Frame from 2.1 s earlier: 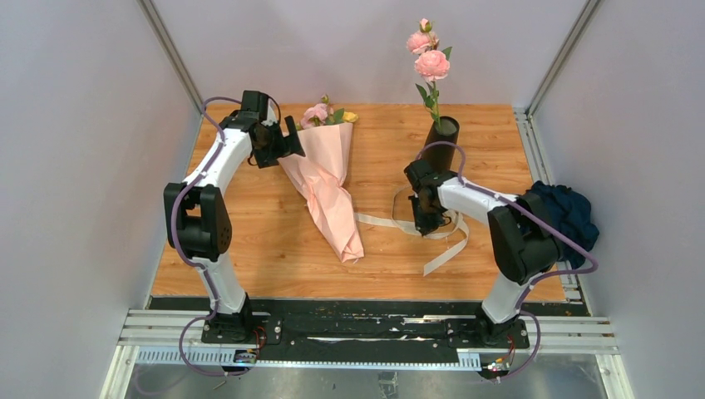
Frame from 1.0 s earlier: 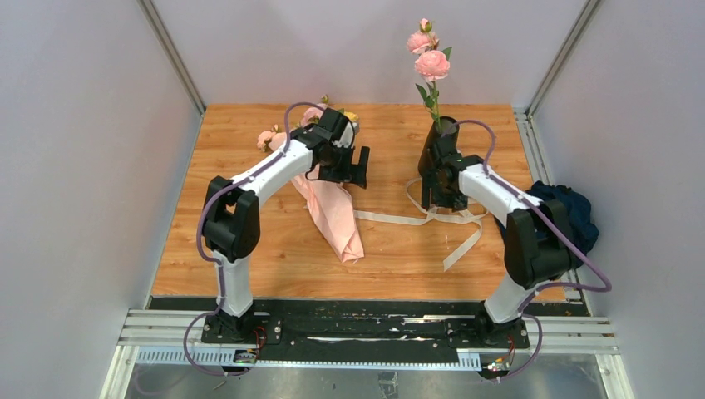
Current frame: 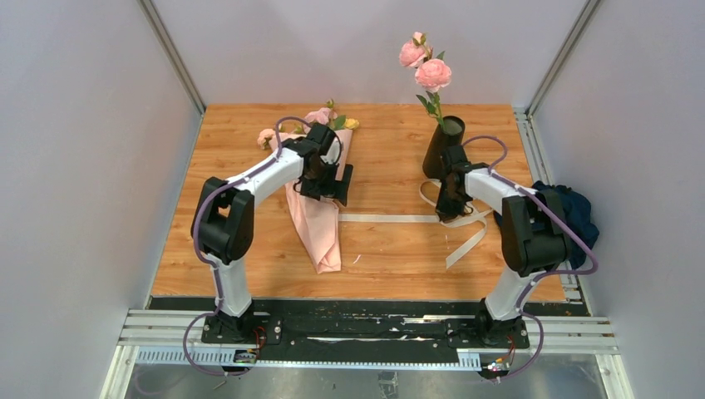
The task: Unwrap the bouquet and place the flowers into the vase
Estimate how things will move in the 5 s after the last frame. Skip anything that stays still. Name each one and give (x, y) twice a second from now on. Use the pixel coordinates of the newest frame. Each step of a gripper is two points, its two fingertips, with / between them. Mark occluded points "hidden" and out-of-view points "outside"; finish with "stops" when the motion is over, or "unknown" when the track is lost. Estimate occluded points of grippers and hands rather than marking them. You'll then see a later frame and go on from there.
pink wrapping paper: (314, 192) (313, 192) (313, 192) (313, 192) (310, 191) (306, 192) (290, 199) (277, 206) (275, 210) (275, 207) (280, 195)
peach flower stem: (285, 174) (285, 173) (285, 172) (285, 172) (285, 172) (287, 172) (286, 172) (285, 172) (285, 172) (286, 169) (287, 160)
robot's left gripper: (318, 200)/(345, 203) (309, 200)/(336, 201) (309, 196)/(337, 197) (290, 171)/(319, 169) (296, 201)/(326, 210) (284, 225)/(286, 226) (254, 238)/(270, 237) (234, 216)/(267, 205) (256, 229)/(287, 222) (265, 229)/(294, 225) (275, 204)/(303, 199)
robot's right gripper: (443, 219)/(443, 219) (463, 211)/(463, 211) (451, 199)/(476, 206) (366, 177)/(390, 173) (368, 164)/(392, 161) (383, 157)/(407, 156) (353, 175)/(376, 171) (333, 192)/(355, 186) (322, 198)/(341, 193) (332, 199)/(332, 199) (336, 181)/(336, 181)

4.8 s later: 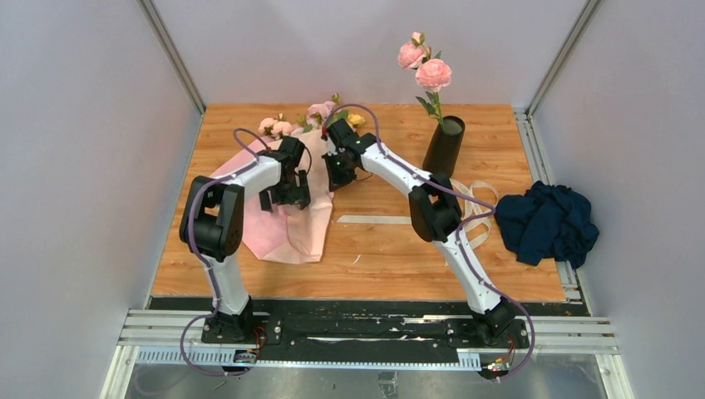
pink wrapping paper: (278, 198) (282, 192) (282, 194) (285, 191) (289, 194) (300, 201) (313, 206) stops
cream ribbon: (443, 222) (443, 222) (443, 222) (443, 222) (443, 222) (451, 221) (460, 220) stops
robot's left gripper: (272, 212)/(300, 207) (279, 193)/(306, 187) (297, 178)/(298, 178) (316, 167)/(316, 167) (352, 201)/(352, 201) (381, 226)/(383, 228) (335, 206)/(360, 218) (293, 198)/(321, 200) (308, 197)/(334, 195) stops
robot's right gripper: (332, 190)/(332, 190) (334, 179)/(336, 179) (336, 169)/(339, 169) (355, 162)/(359, 162) (385, 145)/(389, 144) (396, 136)/(411, 134) (387, 143)/(414, 141) (364, 196)/(393, 194) (401, 235)/(430, 245) (406, 237)/(430, 252) (401, 229)/(402, 230)

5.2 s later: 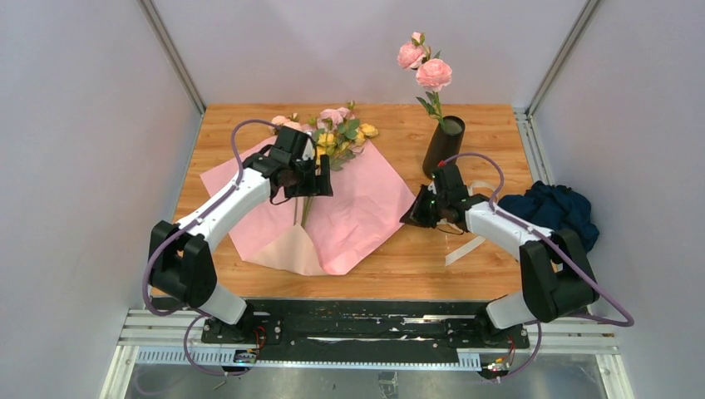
pink wrapping paper: (310, 205) (320, 202) (321, 202) (322, 203) (324, 204) stops
robot's left gripper: (306, 195)/(332, 193) (303, 196)/(329, 194) (304, 216)/(329, 214) (295, 253)/(320, 256) (277, 289)/(298, 289) (273, 314)/(296, 311) (289, 246)/(315, 245) (287, 276)/(311, 280) (283, 287)/(306, 291) (269, 224)/(294, 220) (267, 222)/(292, 218)
robot's right gripper: (402, 220)/(402, 220) (419, 200)/(419, 200) (413, 190)/(424, 195) (374, 173)/(388, 174) (349, 168)/(364, 167) (344, 171)/(361, 169) (336, 173)/(353, 171) (329, 184)/(346, 181) (329, 184)/(344, 181) (325, 192)/(335, 190) (325, 192)/(325, 192)

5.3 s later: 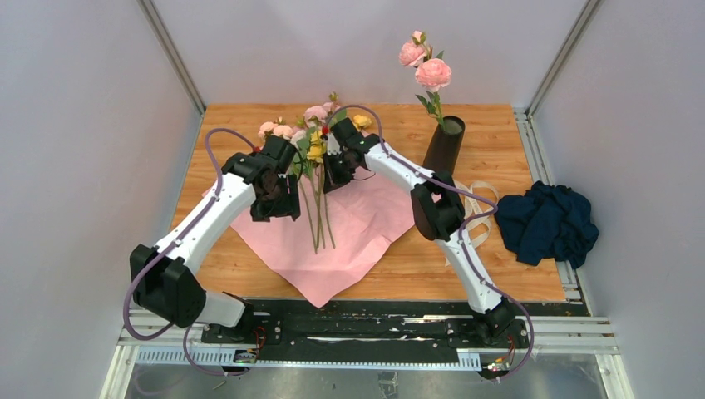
pink flower stem: (324, 152) (324, 151) (319, 148) (314, 139) (317, 113) (326, 74) (333, 64) (339, 64) (347, 71) (354, 77) (353, 79)
robot's left gripper: (269, 221)/(293, 217) (274, 220)/(298, 216) (274, 220)/(298, 216) (277, 215)/(301, 212) (314, 159)/(334, 154) (346, 136)/(351, 134) (349, 135)/(349, 135) (346, 140)/(346, 140) (347, 150)/(347, 150) (342, 152)/(342, 152) (341, 152)/(341, 152)
robot's right gripper: (325, 192)/(325, 192) (320, 187)/(330, 184) (325, 192)/(330, 191) (330, 189)/(330, 189) (328, 147)/(328, 147) (336, 122)/(336, 122) (335, 122)/(338, 121) (323, 106)/(335, 101) (332, 102)/(343, 98) (348, 94)/(358, 91) (346, 104)/(358, 100)

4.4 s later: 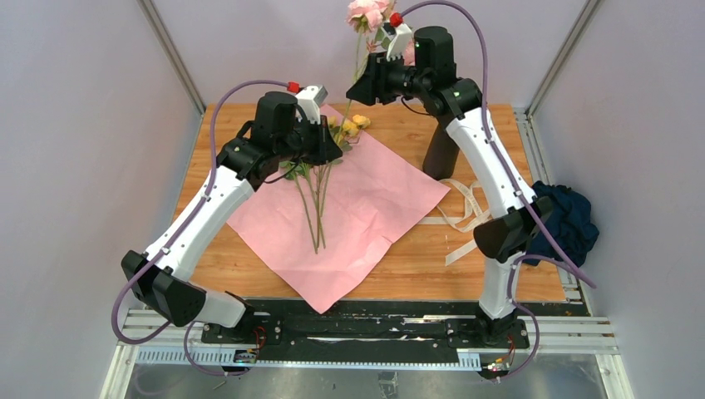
pink flower stem: (355, 77) (353, 79) (351, 79) (350, 78) (375, 65) (448, 32) (476, 28) (477, 33) (474, 58) (478, 67) (477, 69)
robot's left gripper: (343, 152)/(343, 152) (341, 151)/(341, 151) (340, 155)/(340, 155) (337, 157)/(340, 157) (326, 155)/(351, 159) (332, 158)/(355, 162) (334, 159)/(357, 164) (334, 159)/(357, 164) (335, 159)/(357, 164) (333, 160)/(357, 164) (317, 168)/(344, 167)
robot's right gripper: (348, 94)/(359, 90) (347, 103)/(358, 100) (342, 99)/(353, 96) (341, 101)/(342, 101) (361, 83)/(361, 83) (449, 35)/(450, 35) (475, 27)/(476, 27) (478, 31)/(479, 31) (458, 89)/(459, 89) (447, 99)/(469, 92) (453, 110)/(479, 105)

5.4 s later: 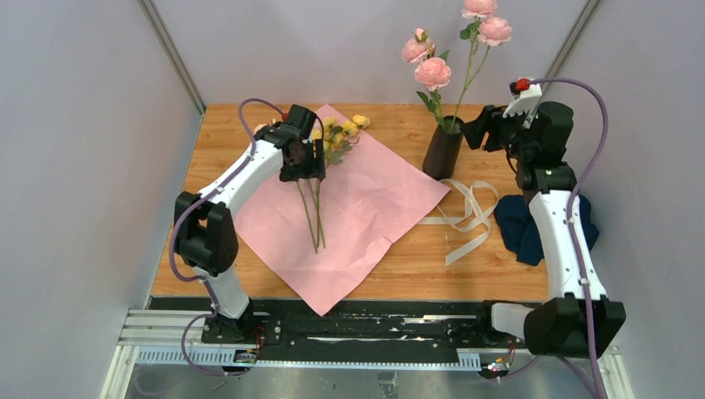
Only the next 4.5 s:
yellow flower stem: (333, 161) (333, 161) (333, 161) (333, 161) (334, 158) (337, 155) (344, 141) (367, 98) (375, 87) (363, 82)
robot's left gripper: (298, 181)/(320, 178) (304, 191)/(321, 188) (307, 192)/(323, 190) (306, 189)/(323, 187) (315, 192)/(332, 191) (325, 199)/(326, 199) (326, 171)/(326, 171) (348, 145)/(348, 145) (356, 145)/(356, 145) (358, 148)/(358, 148)
robot's right gripper: (462, 125)/(481, 122) (465, 132)/(470, 131) (461, 139)/(467, 138) (456, 145)/(462, 144) (453, 147)/(459, 147) (453, 148)/(458, 147) (449, 137)/(475, 133) (384, 132)/(405, 122) (355, 117)/(373, 108) (350, 113)/(352, 112)

